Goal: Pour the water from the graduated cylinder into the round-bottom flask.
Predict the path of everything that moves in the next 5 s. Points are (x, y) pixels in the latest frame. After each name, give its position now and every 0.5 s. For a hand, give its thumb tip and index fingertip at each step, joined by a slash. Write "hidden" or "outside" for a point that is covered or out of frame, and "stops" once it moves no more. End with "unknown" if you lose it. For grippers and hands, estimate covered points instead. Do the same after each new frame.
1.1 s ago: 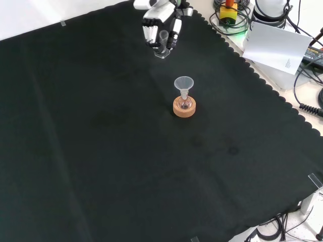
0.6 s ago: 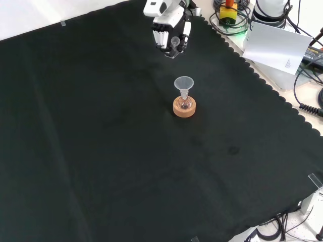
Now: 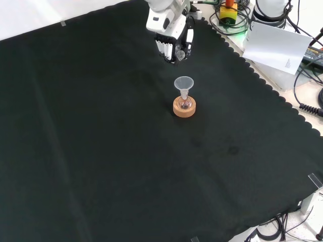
clear graduated cylinder: (178, 54) (180, 58) (181, 60) stops
five-fingered robot hand: (185, 56)/(174, 60) (187, 60)/(176, 67) (188, 61)/(177, 69) (187, 60)/(176, 70) (187, 60)/(176, 70) (187, 60)/(177, 70) (187, 60)/(177, 70) (187, 59)/(177, 69) stops

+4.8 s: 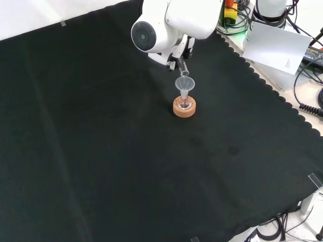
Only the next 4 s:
clear graduated cylinder: (181, 62) (180, 61) (179, 60) (179, 60) (180, 60) (180, 61) (180, 66) (175, 62) (167, 56)
five-fingered robot hand: (186, 56)/(176, 68) (185, 56)/(175, 66) (184, 55)/(175, 65) (184, 55)/(175, 65) (184, 54)/(175, 65) (184, 56)/(175, 67) (185, 61)/(176, 72) (180, 60)/(170, 69) (173, 57)/(162, 65)

